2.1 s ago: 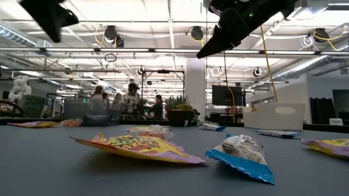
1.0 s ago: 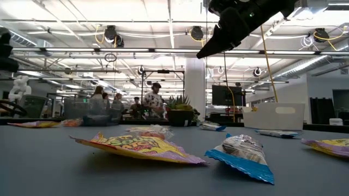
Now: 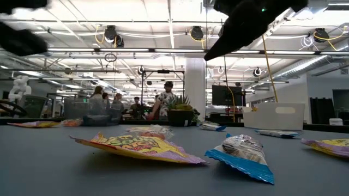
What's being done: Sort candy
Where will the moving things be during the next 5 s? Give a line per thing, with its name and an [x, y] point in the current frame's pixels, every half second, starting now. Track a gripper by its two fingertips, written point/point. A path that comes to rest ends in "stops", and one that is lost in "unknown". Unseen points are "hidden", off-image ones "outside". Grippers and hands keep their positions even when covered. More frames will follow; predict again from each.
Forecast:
green candy in clear wrapper: hidden [156, 42] [174, 26] [182, 19] [183, 10] hidden hidden hidden hidden hidden hidden
robot's left gripper: outside [149, 49]/[149, 49] [170, 35]/[170, 35] [177, 22]/[177, 22] [177, 23]/[177, 19] [170, 49]/[170, 44] [170, 50]/[170, 44] [163, 57]/[162, 52] [151, 66]/[148, 62] [150, 67]/[147, 63] [149, 70]/[146, 66]
robot's right gripper: [205, 58]/[205, 58] [199, 30]/[199, 31] [188, 10]/[187, 18] [185, 2]/[183, 9] outside outside outside outside outside [241, 48]/[227, 62] [169, 101]/[168, 105]

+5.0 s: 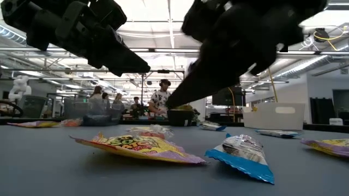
orange candy in clear wrapper: [152, 133] [152, 133] [163, 108] [170, 93] hidden hidden hidden hidden hidden hidden hidden
robot's right gripper: [169, 101]/[168, 105] [157, 123]/[159, 130] [150, 126]/[150, 127] [242, 26]/[242, 26] outside outside outside outside outside outside outside

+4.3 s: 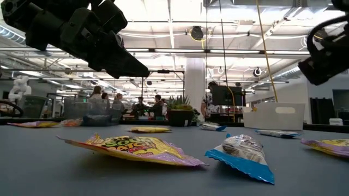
blue and white candy bar: hidden hidden hidden [193, 50] hidden hidden hidden hidden hidden [144, 37] [115, 62]
robot's left gripper: [149, 74]/[146, 71] [149, 74]/[147, 71] [151, 66]/[148, 62] [167, 74]/[162, 62] [169, 16]/outside outside outside outside [178, 22]/[176, 19] [153, 57]/[153, 55] [109, 76]/[110, 76]
robot's right gripper: outside outside [250, 77]/[250, 77] [170, 14]/[170, 14] outside outside outside outside outside outside [177, 36]/[177, 36]

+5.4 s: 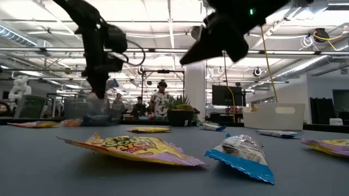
blue and white candy bar: [106, 85] [104, 99] [101, 113] [100, 116] stops
small yellow candy packet: [149, 130] [149, 130] [149, 130] [149, 130] [149, 130] [148, 129] [146, 126] [159, 105] [212, 79] [260, 83] hidden
robot's left gripper: [101, 97]/[101, 97] [92, 115]/[93, 116] [92, 102]/[94, 104] [115, 69]/[117, 69] [130, 59]/[131, 56] [129, 49]/[129, 45] [129, 49]/[129, 45] [129, 49]/[129, 45] [129, 49]/[129, 45] [129, 49]/[129, 45] [129, 52]/[128, 48]
robot's right gripper: [182, 62]/[182, 62] [183, 68]/[183, 68] [183, 68]/[183, 68] [184, 68]/[184, 68] [180, 74]/[180, 74] [159, 108]/[166, 109] [152, 131]/[161, 131] [159, 106]/[160, 106] [224, 69]/[224, 69] [274, 94]/[274, 94] [271, 101]/[275, 101]

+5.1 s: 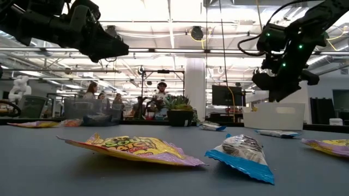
teal candy in clear wrapper: [208, 124] [208, 124] [208, 124] [208, 124] [208, 123] [250, 86] hidden hidden hidden hidden hidden
robot's left gripper: [129, 52]/[128, 47] [129, 48]/[129, 48] [129, 49]/[129, 49] [129, 49]/[129, 49] [129, 49]/[129, 49] [129, 49]/[129, 49] [129, 50]/[129, 50] [128, 50]/[128, 50] [119, 43]/[119, 43] [32, 25]/[32, 25] outside
robot's right gripper: [271, 102]/[276, 101] [237, 88]/[237, 88] [211, 106]/[216, 107] [209, 122]/[215, 122] [211, 125]/[211, 125] [234, 83]/[234, 83] outside outside outside [301, 62]/[300, 62] [260, 70]/[260, 70]

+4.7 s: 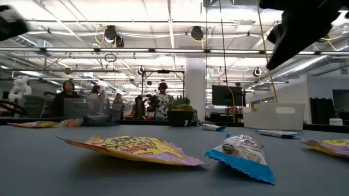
blue and white candy bar: hidden hidden hidden hidden hidden hidden hidden [102, 87] [101, 111] [100, 114] [100, 114]
robot's left gripper: outside outside outside outside outside outside [98, 64]/[97, 64] [100, 83]/[100, 83] [104, 106]/[104, 106] [109, 90]/[111, 90] [85, 70]/[81, 67]
robot's right gripper: [271, 68]/[271, 68] [259, 70]/[259, 70] [258, 69]/[258, 69] stops

